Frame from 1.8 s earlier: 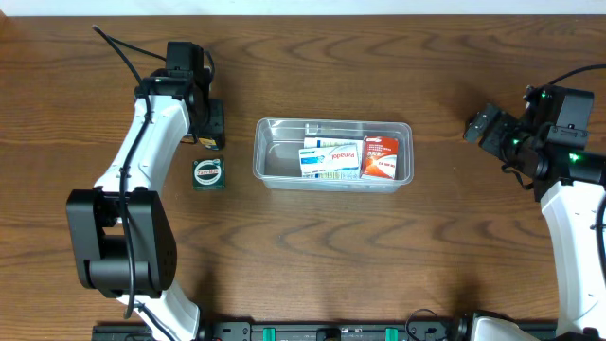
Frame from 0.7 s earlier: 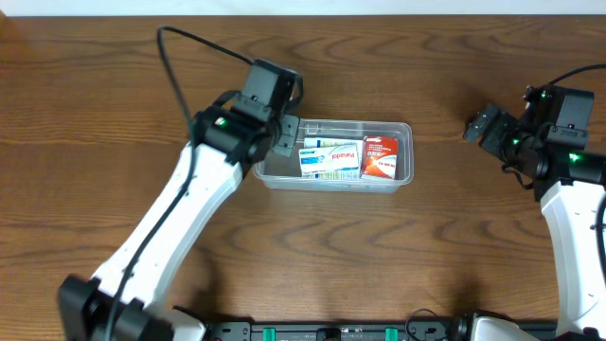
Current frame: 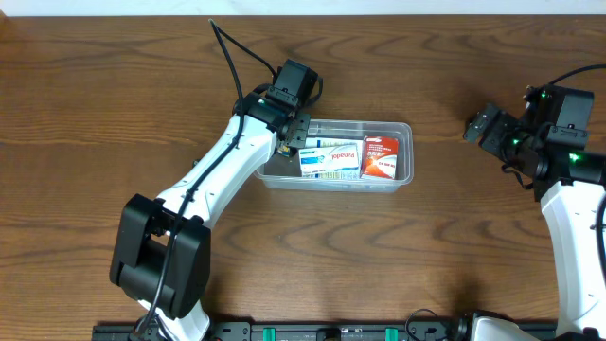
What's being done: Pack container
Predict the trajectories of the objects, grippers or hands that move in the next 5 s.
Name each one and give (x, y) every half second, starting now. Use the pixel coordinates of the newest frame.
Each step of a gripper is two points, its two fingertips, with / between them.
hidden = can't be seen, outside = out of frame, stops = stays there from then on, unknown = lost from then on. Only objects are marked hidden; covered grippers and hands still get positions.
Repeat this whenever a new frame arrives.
green Zam-Buk box: (208, 173) (208, 173) (208, 173) (209, 173) (207, 171) (208, 167) (242, 163) (276, 159) (283, 167) stops
robot's left gripper: (284, 114)/(303, 119) (243, 96)/(280, 102) (175, 141)/(220, 138) (196, 166)/(234, 165) (203, 171)/(229, 170) (192, 153)/(220, 152) (241, 132)/(271, 135) (265, 142)/(294, 145) (261, 143)/(298, 147) (195, 149)/(244, 146) (121, 158)/(178, 140)

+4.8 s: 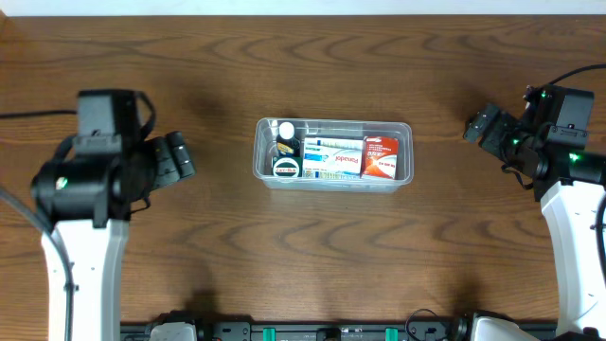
robot's left gripper: (131, 156)/(186, 140) (121, 158)/(178, 140) (121, 158)/(178, 140) (121, 157)/(178, 140) (121, 157)/(178, 140) (121, 157)/(178, 140) (121, 158)/(178, 140) (109, 169)/(167, 151) (145, 214)/(195, 202) (160, 226)/(207, 216) (160, 225)/(206, 215)
robot's right gripper: (470, 119)/(510, 144) (470, 119)/(510, 144) (469, 127)/(517, 145) (455, 199)/(506, 206) (442, 216)/(490, 219) stops

